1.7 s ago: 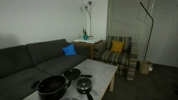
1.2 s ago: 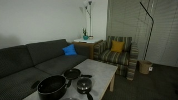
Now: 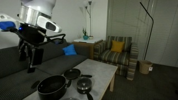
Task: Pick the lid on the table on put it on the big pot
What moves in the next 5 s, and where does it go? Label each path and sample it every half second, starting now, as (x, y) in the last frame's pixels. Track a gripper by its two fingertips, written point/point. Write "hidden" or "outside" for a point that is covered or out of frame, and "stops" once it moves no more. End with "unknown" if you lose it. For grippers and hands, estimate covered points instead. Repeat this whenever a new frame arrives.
gripper: (32, 72)/(24, 61) (40, 70)/(31, 61) (48, 83)/(40, 74) (51, 85)/(43, 76) outside/(46, 91) outside/(52, 98) outside/(53, 98) outside outside outside outside

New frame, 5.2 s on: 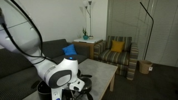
large glass lid: hidden (71, 99) (67, 99) (62, 95) (57, 90) (52, 87) (53, 88) (55, 83) (51, 82) (48, 80) (53, 80)
gripper: outside outside outside/(66, 96) (63, 92)/(61, 89) (56, 83)/(53, 81) (55, 82)/(52, 81) (56, 86)/(53, 84) (59, 78)/(55, 77) (49, 76)/(45, 76) (51, 76)/(47, 76) (56, 76)/(52, 75)

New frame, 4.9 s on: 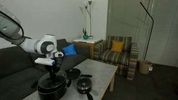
large glass lid: (53, 79) (53, 82) (53, 83) (53, 83) (52, 83) (48, 84) (44, 84) (44, 82) (43, 80) (40, 82) (41, 84)
big black pot: (52, 88) (52, 88) (52, 88) (52, 88) (51, 88) (48, 89) (44, 89) stops
gripper: (55, 76)/(52, 75) (57, 78)/(53, 77) (56, 79)/(53, 78) (56, 79)/(53, 78) (56, 79)/(52, 79) (51, 80)/(47, 79) (49, 80)/(45, 79) (54, 78)/(51, 77) (51, 74)/(48, 74) (43, 78)/(39, 77) (45, 80)/(41, 79)

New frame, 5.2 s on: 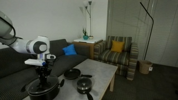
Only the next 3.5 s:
large glass lid: (42, 84) (42, 85) (42, 85) (43, 85) (46, 84) (48, 84) stops
big black pot: (44, 89) (44, 89) (44, 89) (45, 89) (47, 88) (49, 88) stops
gripper: (46, 80)/(42, 79) (45, 82)/(41, 81) (46, 81)/(42, 81) (47, 81)/(43, 80) (50, 80)/(47, 80) (52, 80)/(48, 79) (55, 79)/(48, 78) (56, 75)/(49, 74)

